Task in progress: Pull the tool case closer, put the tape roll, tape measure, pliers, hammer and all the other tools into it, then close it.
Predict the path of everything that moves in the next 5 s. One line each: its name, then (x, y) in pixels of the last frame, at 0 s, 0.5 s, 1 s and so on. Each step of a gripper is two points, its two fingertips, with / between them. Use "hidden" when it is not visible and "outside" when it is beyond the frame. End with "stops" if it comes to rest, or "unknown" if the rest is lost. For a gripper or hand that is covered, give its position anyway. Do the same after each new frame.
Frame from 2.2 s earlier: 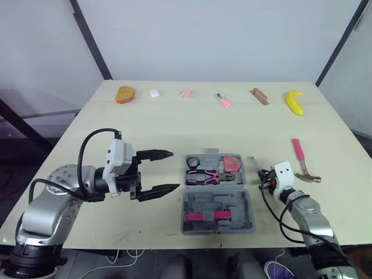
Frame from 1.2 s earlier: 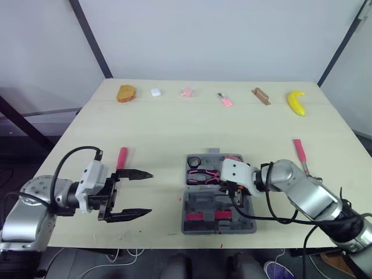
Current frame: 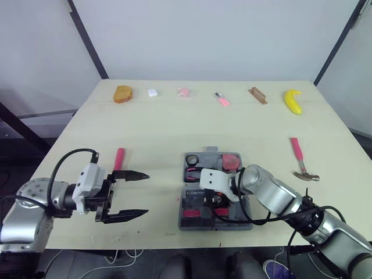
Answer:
left gripper: (150, 177)/(149, 210) (150, 177)/(150, 210) (150, 177)/(151, 209) (149, 178)/(151, 208) (135, 181)/(144, 205) (100, 196)/(120, 207) (93, 203)/(114, 211) (125, 183)/(140, 201) (157, 164)/(167, 190) (173, 156)/(180, 187) (176, 154)/(183, 186)
right gripper: (210, 196)/(211, 191) (207, 193)/(207, 185) (208, 186)/(208, 179) (211, 177)/(211, 172) (239, 173)/(242, 169) (298, 188)/(312, 185) (324, 202)/(345, 200) (311, 186)/(326, 183) (299, 171)/(306, 166) (297, 166)/(303, 164) (299, 167)/(304, 164)

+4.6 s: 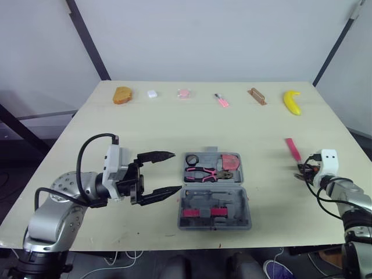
pink-handled hammer: (298, 160) (299, 160) (268, 168) (231, 186) (214, 197) (213, 201) stops
left gripper: (176, 155)/(183, 187) (176, 154)/(183, 186) (172, 160)/(175, 194) (159, 176)/(157, 211) (153, 183)/(149, 218) (153, 183)/(149, 218) (153, 183)/(150, 218) (152, 183)/(150, 217) (148, 182)/(149, 215) (118, 192)/(129, 212) (80, 204)/(104, 209)
right gripper: (298, 166)/(303, 164) (299, 167)/(304, 164) (271, 173)/(274, 168) (241, 189)/(243, 183) (225, 199)/(227, 194) (222, 203)/(223, 198) (218, 205)/(216, 197) (214, 202)/(210, 192) (217, 190)/(218, 185) (264, 198)/(276, 194) (323, 212)/(347, 207)

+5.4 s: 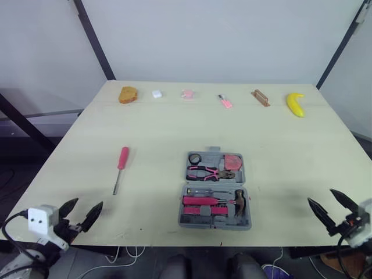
pink-handled screwdriver: (119, 169) (119, 169) (119, 169) (119, 169) (128, 178) (143, 196) (150, 201) stops
left gripper: (78, 198)/(103, 201) (91, 176)/(116, 176) (107, 167)/(130, 168) (118, 164)/(124, 164) (126, 176)/(133, 176) (141, 195)/(148, 195) (141, 198)/(158, 198) (144, 186)/(159, 195) (153, 166)/(156, 190) (144, 178)/(159, 188) (139, 191)/(160, 189)
right gripper: (307, 198)/(330, 189) (261, 187)/(273, 166) (244, 199)/(251, 170) (242, 203)/(250, 173) (240, 206)/(248, 175) (240, 208)/(247, 177) (239, 206)/(246, 175) (241, 208)/(246, 177) (245, 214)/(247, 180) (245, 212)/(247, 178) (245, 209)/(248, 176)

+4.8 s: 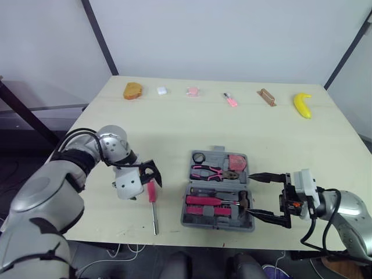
pink-handled screwdriver: (152, 202) (152, 202) (149, 199) (148, 198) (148, 198) (151, 198) (151, 179) (149, 170) (145, 176) (145, 188) (148, 194)
left gripper: (136, 189)/(162, 187) (143, 192)/(158, 191) (145, 193)/(153, 192) (134, 199)/(160, 201) (134, 191)/(163, 191) (145, 192)/(154, 192) (146, 178)/(153, 174) (146, 169)/(151, 169) (144, 173)/(149, 178) (143, 184)/(150, 187) (143, 189)/(156, 193)

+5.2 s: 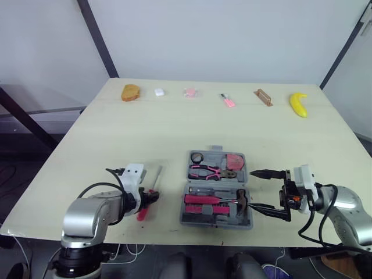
pink-handled screwdriver: (149, 195) (149, 195) (149, 194) (151, 192) (168, 194) (196, 206) (206, 216) (211, 218) (213, 219) stops
left gripper: (142, 189)/(159, 194) (139, 193)/(161, 196) (143, 192)/(159, 193) (150, 189)/(157, 192) (167, 189)/(172, 196) (193, 202)/(194, 210) (205, 213)/(206, 220) (211, 214)/(212, 222) (216, 214)/(217, 228) (219, 215)/(220, 225) (221, 213)/(221, 216)
right gripper: (248, 204)/(249, 173) (247, 206)/(249, 175) (247, 207)/(249, 175) (247, 207)/(249, 175) (251, 209)/(252, 177) (259, 213)/(262, 182) (267, 219)/(269, 187) (269, 223)/(272, 191) (269, 224)/(272, 192) (267, 222)/(270, 190) (264, 220)/(267, 188)

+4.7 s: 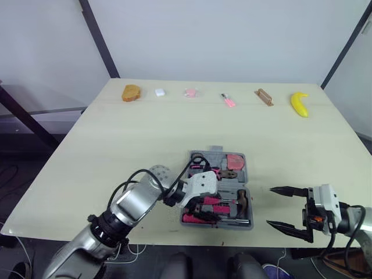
clear tester screwdriver: (208, 192) (208, 192) (208, 192) (208, 192) (208, 192) (208, 192) (208, 193) (208, 198) (210, 204) stops
pink-handled hammer: (214, 202) (214, 202) (214, 202) (214, 202) (214, 202) (214, 202) (214, 203) (216, 209) (218, 215) stops
pink-handled screwdriver: (214, 220) (214, 220) (214, 220) (214, 220) (214, 220) (214, 220) (213, 222) (213, 229) (215, 236) stops
grey tool case: (215, 191) (215, 191) (215, 191) (215, 191) (215, 191) (215, 191) (215, 192) (215, 197) (217, 203) stops
left gripper: (220, 217)/(220, 220) (222, 210)/(222, 213) (213, 198)/(213, 201) (203, 188)/(203, 190) (192, 184)/(192, 186) (183, 181)/(183, 183) (186, 183)/(186, 185) (188, 189)/(188, 191) (189, 194)/(189, 196) (189, 195)/(189, 196) (185, 196)/(185, 199)
right gripper: (266, 221)/(269, 189) (263, 219)/(266, 187) (260, 209)/(266, 182) (256, 200)/(263, 178) (251, 193)/(254, 182) (245, 187)/(246, 185) (242, 187)/(242, 185) (241, 191)/(242, 189) (244, 197)/(244, 195) (244, 198)/(245, 196) (255, 176)/(259, 168)

